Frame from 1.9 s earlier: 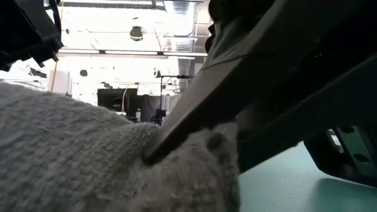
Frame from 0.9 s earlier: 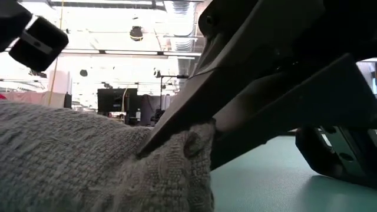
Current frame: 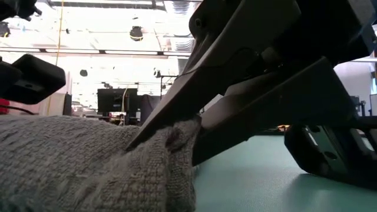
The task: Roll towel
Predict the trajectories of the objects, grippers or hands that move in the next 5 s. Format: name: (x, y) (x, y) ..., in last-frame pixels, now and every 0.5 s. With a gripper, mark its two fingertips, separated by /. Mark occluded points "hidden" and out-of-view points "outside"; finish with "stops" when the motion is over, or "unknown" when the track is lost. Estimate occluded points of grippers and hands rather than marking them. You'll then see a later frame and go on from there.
grey woven towel: (91, 166) (85, 162) (85, 158) (85, 161) (88, 167) (88, 169) (88, 171) (74, 150) (71, 148) (71, 148) (65, 144)
right gripper: (127, 150)/(168, 168) (133, 143)/(181, 188) (143, 40)/(150, 45) (75, 93)/(84, 101) (52, 174)/(75, 157) (80, 181)/(103, 165) (44, 191)/(68, 171) (0, 82)/(38, 103) (0, 82)/(41, 112) (2, 83)/(43, 114) (10, 79)/(42, 109)

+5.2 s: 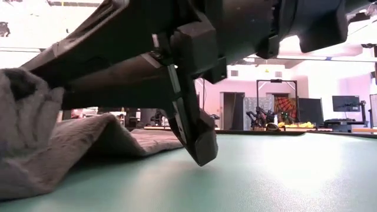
grey woven towel: (62, 141) (65, 141) (68, 145) (71, 146) (71, 146) (71, 145) (68, 148) (70, 152) (73, 154) (71, 152) (71, 150)
left gripper: outside outside outside outside (0, 97)/(7, 102) (0, 127)/(7, 124) outside outside outside (2, 126)/(42, 130) (16, 116)/(64, 123)
right gripper: (15, 77)/(41, 105) (47, 93)/(62, 113) (72, 110)/(87, 126) (80, 113)/(94, 129) (78, 113)/(95, 130) (68, 111)/(97, 134) (144, 95)/(160, 105) (166, 113)/(177, 116) (180, 130)/(189, 131) (163, 85)/(173, 92) (47, 46)/(71, 66)

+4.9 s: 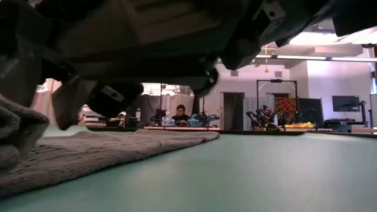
grey woven towel: (71, 150) (71, 151) (71, 151) (71, 150) (73, 144) (120, 147) (152, 148) (153, 148) (144, 150) (115, 132) (112, 133)
left gripper: (12, 124)/(62, 130) (35, 84)/(69, 99) outside outside outside (0, 144)/(12, 138) (15, 149)/(38, 143) (27, 150)/(51, 144) (28, 150)/(52, 144) (32, 81)/(58, 85) outside
right gripper: (56, 50)/(80, 71) (9, 30)/(35, 46) (54, 74)/(73, 84) (113, 124)/(123, 130) (134, 141)/(144, 146) (213, 135)/(223, 140) (241, 98)/(247, 99) (254, 67)/(237, 71) (243, 154)/(217, 128) (220, 163)/(223, 142) (215, 165)/(224, 144)

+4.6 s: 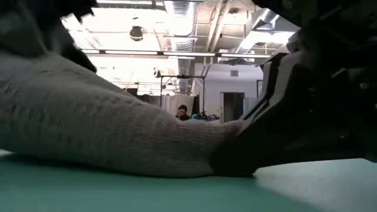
grey woven towel: (109, 128) (113, 134) (117, 141) (121, 146) (118, 148) (108, 151) (96, 152) (93, 150) (91, 149) (94, 151) (103, 153)
left gripper: (32, 68)/(59, 74) outside outside outside outside outside outside outside outside (0, 106)/(12, 105) (0, 141)/(15, 138)
right gripper: (215, 165)/(224, 144) (215, 165)/(224, 144) (215, 165)/(224, 144) (215, 165)/(224, 144) (201, 167)/(210, 145) (153, 159)/(184, 148) (117, 146)/(174, 154) (127, 151)/(174, 158) (128, 151)/(176, 159) (128, 151)/(176, 159) (95, 127)/(180, 166)

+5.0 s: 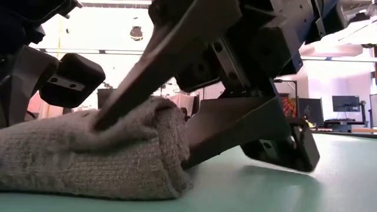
grey woven towel: (103, 153) (105, 146) (105, 141) (100, 146) (96, 140) (92, 133) (88, 127) (96, 144) (99, 152) (102, 154) (110, 147)
left gripper: (0, 141)/(15, 138) (15, 141)/(34, 137) (27, 141)/(51, 137) (32, 141)/(56, 137) (22, 128)/(45, 126) (11, 114)/(34, 116) (0, 100)/(24, 106) (1, 74)/(13, 78) (0, 94)/(7, 98) (4, 131)/(21, 130) (27, 132)/(51, 129)
right gripper: (95, 127)/(180, 166) (141, 80)/(181, 101) (173, 64)/(180, 61) (152, 174)/(165, 124) (131, 141)/(154, 116) (110, 108)/(142, 109) (88, 75)/(131, 101) (118, 119)/(164, 135) (127, 129)/(171, 144) (119, 122)/(173, 155) (184, 99)/(218, 132)

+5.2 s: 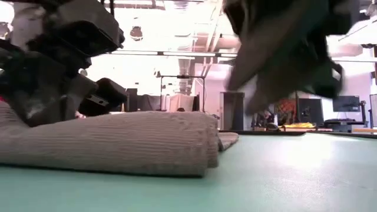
grey woven towel: (115, 143) (112, 143) (103, 143) (94, 143) (104, 141) (111, 139) (109, 137) (109, 139) (116, 145) (124, 144) (130, 144)
left gripper: (41, 130)/(65, 127) (48, 132)/(70, 128) (45, 130)/(66, 126) (42, 127)/(62, 124) (83, 119)/(98, 119) (115, 113)/(127, 115) (104, 92)/(113, 90) (81, 101)/(92, 99) (63, 129)/(80, 127) (57, 135)/(76, 130) (53, 138)/(74, 132)
right gripper: (231, 87)/(247, 112) (201, 119)/(191, 99) (175, 143)/(177, 123) (148, 166)/(162, 147) (162, 155)/(188, 147) (173, 146)/(208, 147) (173, 145)/(207, 147) (174, 145)/(207, 146) (185, 124)/(213, 126) (213, 80)/(229, 84) (230, 54)/(238, 58)

